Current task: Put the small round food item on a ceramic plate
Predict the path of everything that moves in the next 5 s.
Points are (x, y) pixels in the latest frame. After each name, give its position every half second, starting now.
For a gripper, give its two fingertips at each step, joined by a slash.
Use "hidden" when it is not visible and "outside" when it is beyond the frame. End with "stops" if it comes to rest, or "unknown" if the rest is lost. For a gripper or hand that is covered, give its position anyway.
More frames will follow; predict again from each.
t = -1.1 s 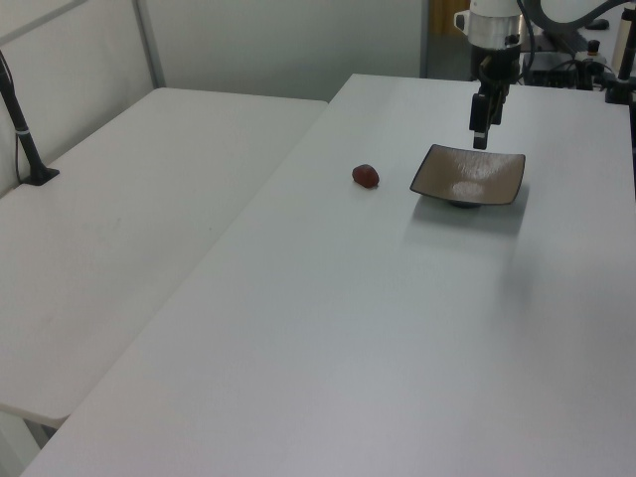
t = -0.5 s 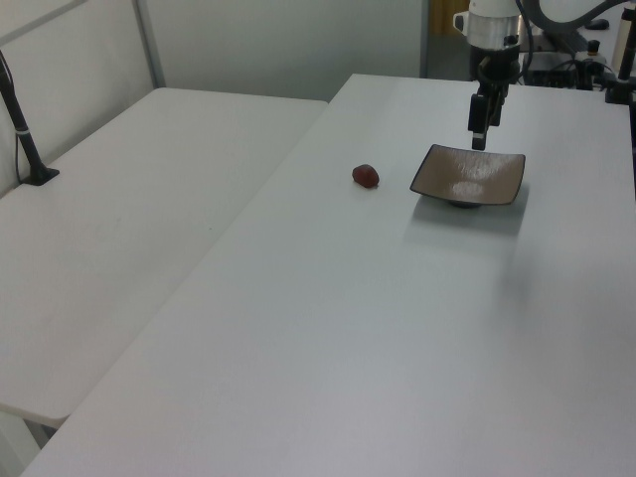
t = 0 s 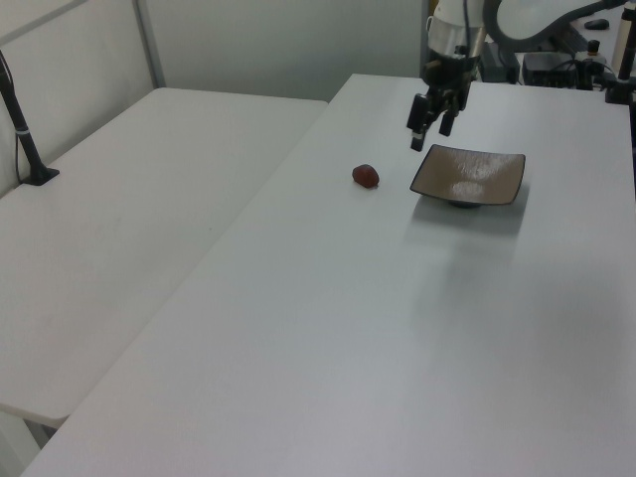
small round reddish-brown food item: (366, 176) (366, 176) (366, 176) (366, 176) (366, 169) (367, 157) (400, 139) (442, 162) (450, 182) (463, 175) (463, 175)
gripper: (442, 136)/(416, 150) (410, 127)/(376, 134) (394, 131)/(361, 139) (381, 164)/(350, 173) (370, 177)/(355, 182) (365, 161)/(360, 163) (394, 138)/(390, 140) (444, 172)/(442, 175) (457, 171)/(442, 187) (456, 161)/(438, 179) (488, 144)/(476, 165)

